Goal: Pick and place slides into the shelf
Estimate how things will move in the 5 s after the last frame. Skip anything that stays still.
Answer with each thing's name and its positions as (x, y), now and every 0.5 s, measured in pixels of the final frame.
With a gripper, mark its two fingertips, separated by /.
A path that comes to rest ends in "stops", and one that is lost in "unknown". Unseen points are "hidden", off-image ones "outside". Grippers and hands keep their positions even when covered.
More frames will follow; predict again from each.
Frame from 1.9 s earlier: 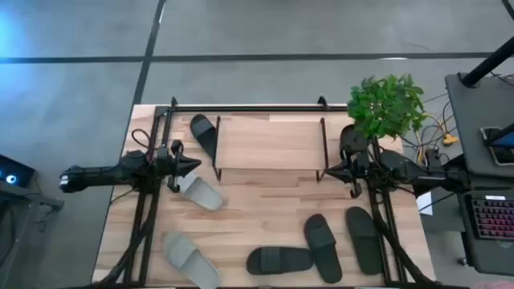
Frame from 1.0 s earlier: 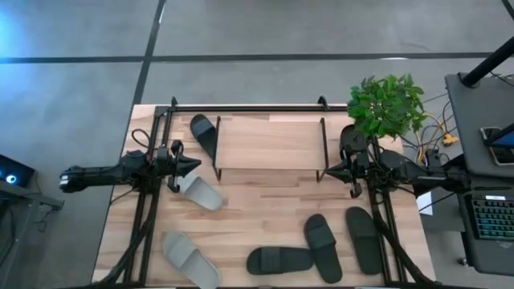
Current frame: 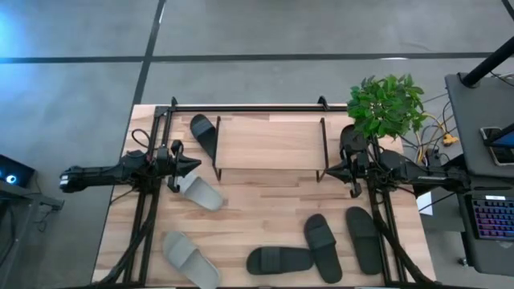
robot's left gripper: (204, 164)/(204, 164) (204, 164)/(204, 164) (201, 155)/(201, 155) (181, 130)/(181, 130) (185, 128)/(185, 128) (194, 129)/(194, 129) (198, 131)/(198, 131) (197, 131)/(197, 131) (195, 129)/(195, 129) (206, 129)/(206, 129) (195, 129)/(195, 129)
robot's right gripper: (325, 171)/(325, 170) (327, 163)/(326, 162) (331, 152)/(331, 152) (340, 145)/(340, 144) (337, 168)/(336, 168) (326, 170)/(326, 169) (326, 182)/(326, 182) (331, 191)/(330, 191) (344, 200)/(344, 199) stops

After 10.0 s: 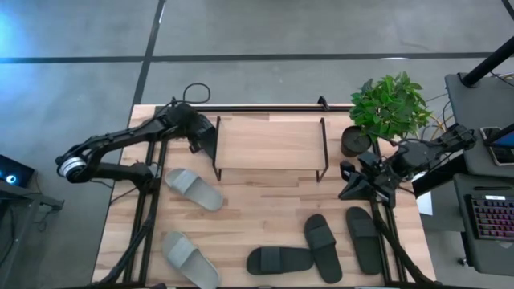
black slide sandal: (208, 139) (203, 134) (201, 132) (196, 124) (189, 111) (214, 126) (235, 142) (240, 145) (236, 143) (232, 141) (231, 140)
robot's left gripper: (197, 126)/(200, 132) (193, 122)/(197, 128) (199, 126)/(199, 127) (189, 112)/(189, 112) (171, 99)/(171, 99) (203, 115)/(203, 115) (223, 130)/(223, 130) (230, 134)/(230, 134) (227, 131)/(227, 132) (223, 124)/(228, 131) (219, 128)/(226, 138)

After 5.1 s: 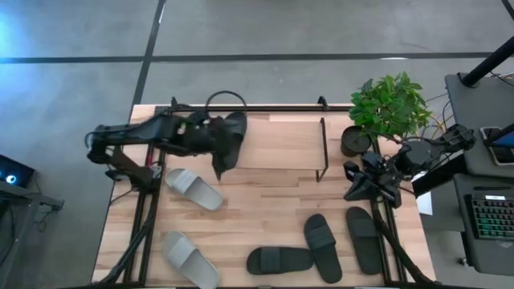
robot's left gripper: (225, 134)/(231, 145) (234, 165)/(237, 176) (222, 199)/(224, 210) (196, 200)/(197, 212) (186, 193)/(186, 204) stops
robot's right gripper: (344, 200)/(343, 199) (326, 213)/(325, 213) (323, 246)/(323, 245) (293, 262)/(293, 262) (275, 277)/(276, 277) (272, 281)/(279, 281) (283, 263)/(291, 262) (276, 255)/(283, 255) (275, 252)/(283, 252) (272, 253)/(280, 253) (268, 261)/(275, 261)

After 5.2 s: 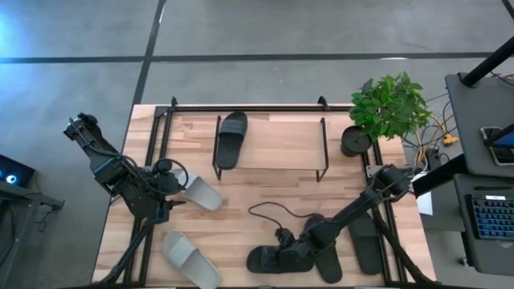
black slide sandal: (279, 259) (279, 258) (279, 244) (278, 190) (276, 148) (274, 142) stops
robot's left gripper: (186, 189)/(185, 201) (185, 189)/(185, 200) (185, 189)/(185, 200) (187, 187)/(187, 199) (195, 194)/(196, 206) stops
robot's right gripper: (263, 264)/(271, 264) (267, 258)/(269, 259) (266, 245)/(266, 245) (270, 174)/(270, 175) (267, 133)/(267, 133) (264, 129)/(272, 132) (262, 137)/(272, 137) (272, 135)/(282, 135) (280, 133)/(289, 131) (286, 151)/(287, 150) (268, 149)/(269, 149)

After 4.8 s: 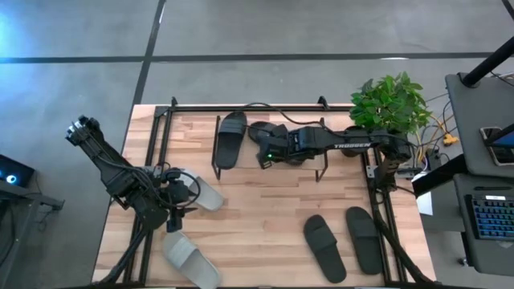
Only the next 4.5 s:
black slide sandal: (277, 143) (276, 144) (275, 144) (274, 144) (274, 144) (275, 144) (272, 142) (264, 140) (260, 140) (256, 140)
robot's right gripper: (274, 150)/(275, 150) (280, 152)/(281, 152) (292, 155)/(293, 155) (275, 156)/(275, 156) (274, 145)/(274, 144) (296, 144)/(297, 144) (286, 148)/(286, 148) (290, 145)/(290, 145) (284, 136)/(284, 136) (269, 131)/(270, 131)

